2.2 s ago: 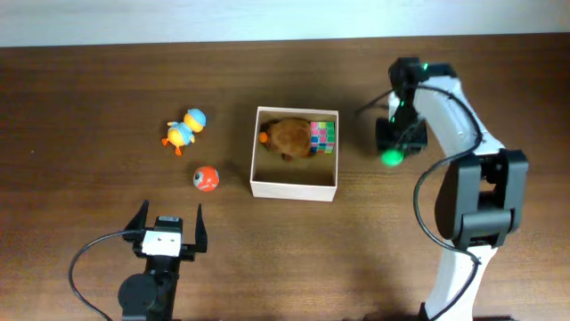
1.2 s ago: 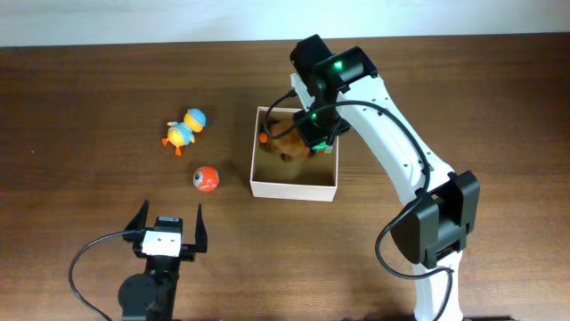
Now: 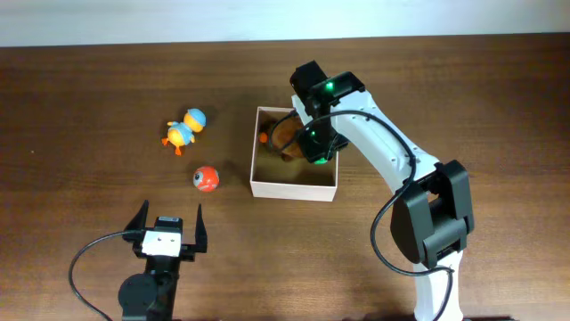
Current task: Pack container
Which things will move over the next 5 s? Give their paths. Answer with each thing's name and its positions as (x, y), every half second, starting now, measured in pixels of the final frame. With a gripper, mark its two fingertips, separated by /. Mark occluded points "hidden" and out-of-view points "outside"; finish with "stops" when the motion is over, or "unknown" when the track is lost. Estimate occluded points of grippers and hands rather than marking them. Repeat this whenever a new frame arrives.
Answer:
green round toy: (320, 155) (321, 158) (321, 162) (316, 169) stops
robot's left gripper: (148, 202)/(197, 205) (148, 202)/(197, 205) (148, 202)/(197, 205) (148, 202)/(197, 205) (148, 202)/(197, 205) (148, 202)/(197, 205) (148, 202)/(197, 205) (148, 202)/(197, 205) (149, 202)/(197, 205) (141, 193)/(195, 200) (138, 131)/(192, 138)
robot's right gripper: (310, 158)/(324, 151) (310, 160)/(325, 153) (309, 160)/(326, 153) (308, 161)/(327, 152) (306, 150)/(325, 141) (266, 150)/(288, 132) (376, 101)/(413, 108) (394, 115)/(437, 124) (390, 129)/(432, 138) stops

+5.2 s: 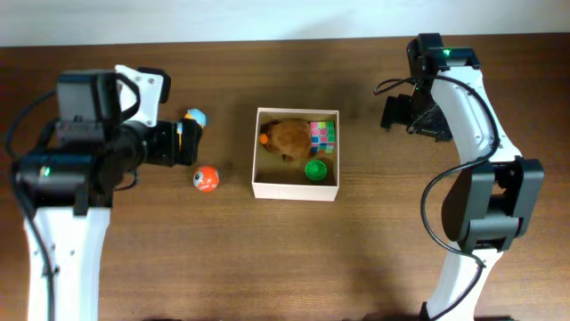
blue and orange toy duck: (184, 130) (184, 130) (184, 130) (184, 130) (184, 130) (183, 131) (185, 131) (213, 132) (246, 134) (277, 142) (287, 159)
robot's left gripper: (149, 124)/(199, 130) (155, 117)/(200, 121) (162, 118)/(204, 116) (156, 136)/(193, 140) (163, 126)/(188, 130) (176, 138)/(197, 141) (186, 140)/(187, 140) (179, 119)/(181, 119) (222, 119)/(224, 119) (276, 146)/(277, 147) (279, 163)/(280, 164)

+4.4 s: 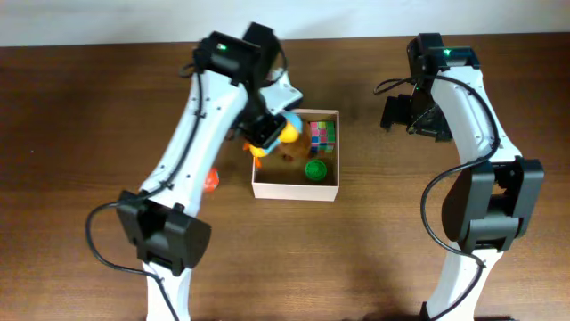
blue and orange toy duck: (274, 138) (289, 158) (283, 161) (271, 166) stops
robot's left gripper: (268, 144)/(269, 145) (279, 161)/(280, 162) (274, 164)/(275, 165) (258, 149)/(272, 171) (254, 122)/(275, 140) (187, 132)/(220, 137) (191, 175)/(222, 175) (193, 180)/(225, 179) (193, 177)/(225, 176) (201, 181)/(218, 180) (200, 181)/(218, 180)

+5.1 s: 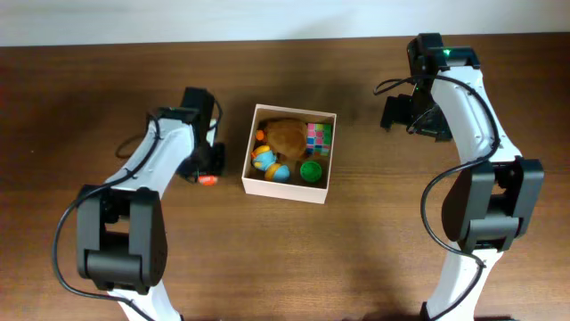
red-orange ball: (208, 173) (204, 143) hidden hidden hidden (306, 178) (302, 179) stops
robot's left gripper: (200, 174)/(217, 174) (205, 130)/(225, 134) (278, 138)/(292, 153) (288, 156)/(299, 170) (286, 153)/(305, 175) (284, 149)/(308, 179) (256, 131)/(291, 152) (204, 105)/(249, 116) (172, 109)/(219, 115) (173, 115)/(218, 119) (173, 118)/(217, 122)

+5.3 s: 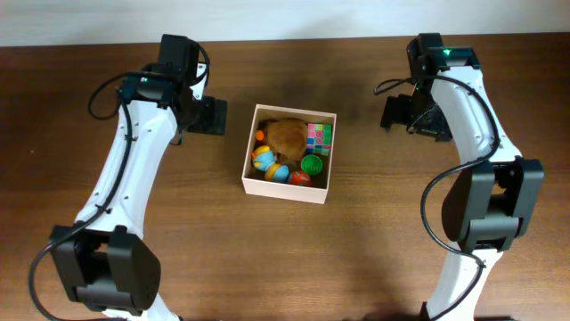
robot's left gripper: (173, 118)/(217, 122) (167, 80)/(215, 83) (126, 41)/(186, 41) (111, 117)/(171, 115) (120, 171)/(176, 171) (146, 192)/(196, 196) (156, 201)/(203, 205) stops
robot's right gripper: (390, 129)/(431, 139) (390, 129)/(431, 139) (390, 129)/(431, 139) (390, 129)/(431, 139) (390, 129)/(431, 139) (390, 129)/(431, 139) (390, 129)/(431, 139) (390, 129)/(431, 139) (390, 129)/(431, 139) (413, 102)/(462, 117) (466, 120)/(527, 141)

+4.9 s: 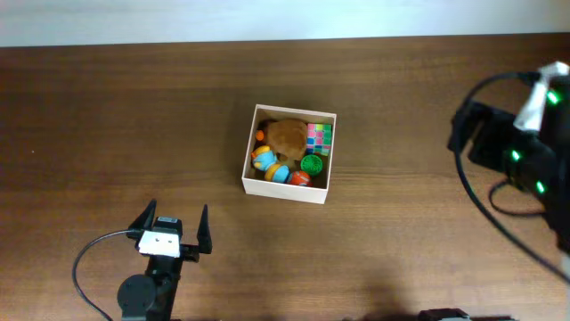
robot's right gripper: (456, 116)/(515, 136) (485, 125)/(547, 144) (440, 165)/(491, 174) (421, 184)/(466, 190) (416, 189)/(460, 195) (408, 193)/(454, 196) stops

